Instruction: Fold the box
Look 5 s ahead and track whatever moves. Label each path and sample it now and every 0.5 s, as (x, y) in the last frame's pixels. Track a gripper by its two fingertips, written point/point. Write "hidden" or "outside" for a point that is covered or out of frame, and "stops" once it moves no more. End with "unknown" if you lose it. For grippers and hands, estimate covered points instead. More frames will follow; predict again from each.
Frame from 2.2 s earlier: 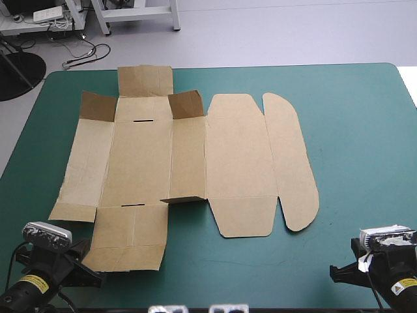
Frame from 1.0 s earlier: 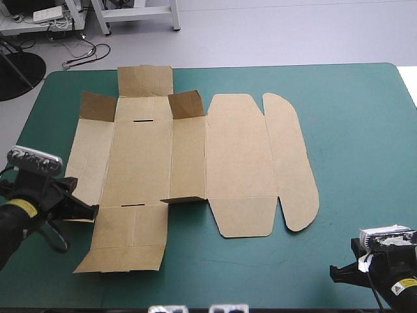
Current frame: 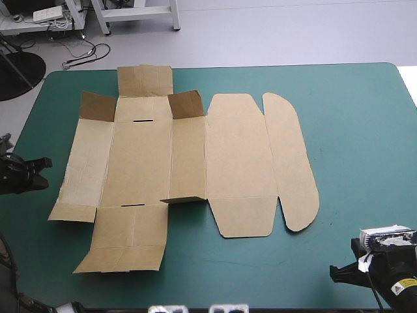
brown cardboard box: (184, 168) (184, 168) (185, 168) (186, 167) (190, 167) (200, 168) (215, 199) (240, 208) (248, 214) stops
left gripper: (48, 185)/(43, 185) (63, 182)/(41, 195) (76, 180)/(59, 191) (93, 178)/(80, 185) (100, 171)/(98, 173) (110, 139)/(107, 139) (145, 139)/(143, 135) (191, 143)/(191, 137) (203, 150)/(203, 144) (200, 153)/(200, 148) (198, 152)/(198, 147)
right gripper: (352, 241)/(356, 239) (352, 241)/(356, 239) (352, 241)/(356, 239) (352, 241)/(356, 239) (352, 242)/(356, 239) (351, 243)/(355, 241) (351, 244)/(355, 241) (354, 239)/(358, 237) (371, 196)/(375, 193) (363, 144)/(367, 141) (329, 109)/(332, 106)

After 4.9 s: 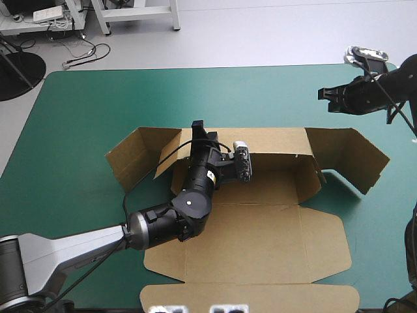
brown cardboard box: (247, 216) (244, 214) (242, 215) (240, 215) (238, 216) (238, 216) (239, 216) (241, 215) stops
left gripper: (199, 153)/(199, 147) (195, 152)/(195, 147) (198, 152)/(198, 147) (200, 153)/(200, 148) (203, 153)/(203, 148) (203, 153)/(203, 148) (203, 153)/(203, 148) (206, 156)/(206, 142) (218, 165)/(220, 139) (233, 153)/(237, 132) (131, 106)/(135, 101)
right gripper: (330, 106)/(332, 104) (325, 126)/(328, 124) (318, 145)/(322, 142) (312, 164)/(315, 160) (304, 182)/(309, 177) (298, 190)/(307, 184) (297, 171)/(311, 165) (299, 159)/(306, 158) (301, 159)/(307, 157) (303, 158)/(309, 156) (303, 156)/(309, 154)

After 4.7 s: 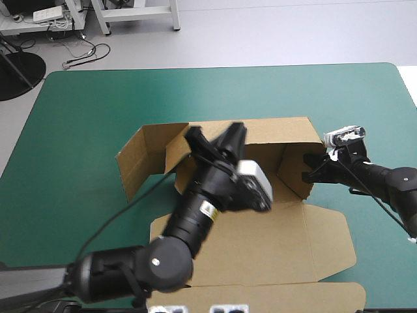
brown cardboard box: (242, 213) (239, 211) (230, 208) (227, 207) (225, 206) (225, 206) (232, 202) (242, 174) (241, 153) (244, 152) (242, 149)
left gripper: (234, 140)/(239, 124) (74, 87)/(77, 88) (35, 134)/(37, 136) (35, 134)/(38, 137) (37, 135)/(39, 137) (41, 134)/(44, 137) (32, 135)/(35, 137) (55, 118)/(56, 122) (91, 101)/(92, 105) (118, 95)/(119, 99) (131, 95)/(132, 99)
right gripper: (304, 158)/(309, 156) (303, 155)/(308, 153) (275, 137)/(281, 136) (286, 110)/(297, 112) (285, 120)/(301, 122) (276, 143)/(288, 142) (275, 139)/(282, 137) (309, 108)/(316, 109) (325, 90)/(331, 92) (327, 88)/(333, 90) (317, 84)/(323, 86)

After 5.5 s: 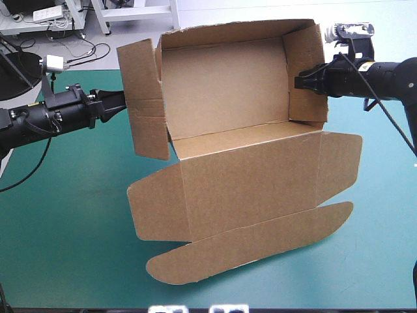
brown cardboard box: (237, 144) (223, 148) (212, 148) (194, 160) (195, 177) (204, 210) (205, 218) stops
left gripper: (140, 96)/(141, 100) (149, 104)/(149, 109) (145, 109)/(145, 114) (132, 117)/(132, 121) (130, 124)/(124, 132) (150, 151)/(141, 154) (156, 160)/(148, 162) (160, 156)/(148, 156) (154, 124)/(136, 127) (94, 90)/(88, 93) (56, 158)/(52, 155)
right gripper: (300, 79)/(306, 80) (277, 80)/(283, 81) (267, 84)/(273, 86) (244, 99)/(251, 100) (249, 115)/(256, 115) (255, 147)/(261, 146) (255, 158)/(262, 157) (253, 152)/(265, 151) (258, 129)/(276, 128) (264, 142)/(282, 141) (259, 157)/(266, 156)

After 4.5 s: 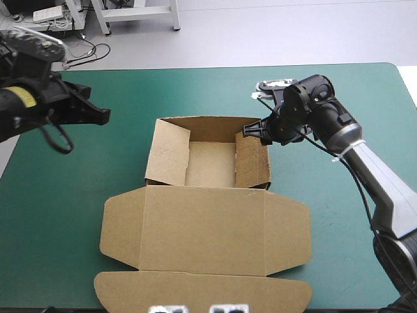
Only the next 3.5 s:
brown cardboard box: (205, 220) (205, 220) (294, 207) (338, 202) (349, 203) stops
left gripper: (89, 88)/(85, 91) (53, 163)/(50, 160) (50, 211)/(46, 209) (49, 230)/(45, 228) (48, 231)/(44, 228) (70, 250)/(66, 247) (88, 260)/(84, 257) (90, 261)/(86, 258)
right gripper: (264, 143)/(283, 143) (258, 158)/(265, 157) (358, 148)/(364, 147) (399, 132)/(410, 134) (395, 127)/(409, 128) (366, 206)/(372, 203) (352, 252)/(356, 249) (350, 253)/(354, 249)

